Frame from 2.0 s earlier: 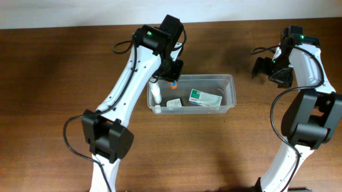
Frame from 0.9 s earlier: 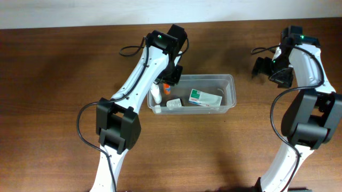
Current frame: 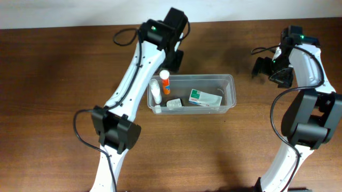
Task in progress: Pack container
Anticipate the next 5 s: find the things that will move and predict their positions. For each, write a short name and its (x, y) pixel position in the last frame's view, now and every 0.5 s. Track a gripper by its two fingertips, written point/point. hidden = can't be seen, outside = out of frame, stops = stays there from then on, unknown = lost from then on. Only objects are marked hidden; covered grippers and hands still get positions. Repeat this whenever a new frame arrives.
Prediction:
robot's left gripper: (162, 64)/(174, 67) (124, 47)/(145, 51) (112, 66)/(131, 65) (118, 88)/(135, 87) (119, 92)/(136, 92) (118, 92)/(135, 91) (119, 96)/(135, 96) (120, 96)/(134, 96) (121, 94)/(134, 93) (123, 94)/(132, 94) (122, 97)/(131, 96)

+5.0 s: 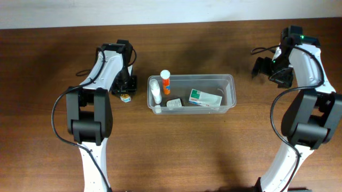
small jar with gold lid: (126, 95) (123, 67) hidden hidden hidden (194, 88) (189, 89) (185, 90) stops
robot's left gripper: (122, 97)/(131, 96) (120, 66)/(130, 66) (157, 52)/(168, 53) (197, 67)/(208, 72) (197, 82)/(207, 86) (193, 93)/(202, 97) (186, 88)/(195, 92) (183, 87)/(191, 92) (181, 90)/(191, 94) (181, 90)/(191, 94) (181, 82)/(195, 89)

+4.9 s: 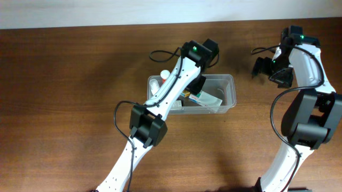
robot's left gripper: (182, 87)/(192, 91) (176, 58)/(198, 66) (156, 51)/(190, 65) (118, 91)/(154, 104) (110, 119)/(144, 125) (117, 131)/(148, 135) (122, 128)/(151, 132) (129, 117)/(158, 124) (121, 126)/(146, 129) (110, 125)/(134, 126) (105, 126)/(129, 125)

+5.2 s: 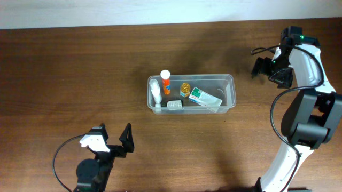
robot's left gripper: (104, 124)/(129, 124) (91, 123)/(117, 121) stops
robot's right gripper: (253, 76)/(275, 86) (253, 76)/(275, 86) (253, 76)/(275, 86) (253, 76)/(275, 86) (253, 76)/(275, 86) (253, 76)/(275, 85) (240, 53)/(268, 58) (246, 54)/(278, 56) (245, 94)/(275, 95) (244, 117)/(273, 114) (242, 111)/(270, 108)

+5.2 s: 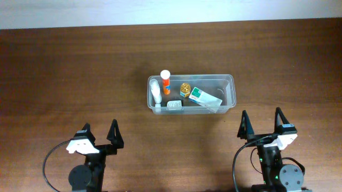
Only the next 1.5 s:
robot's right gripper: (245, 111)/(274, 109) (245, 112)/(273, 112) (242, 116)/(269, 115) (242, 116)/(269, 115)

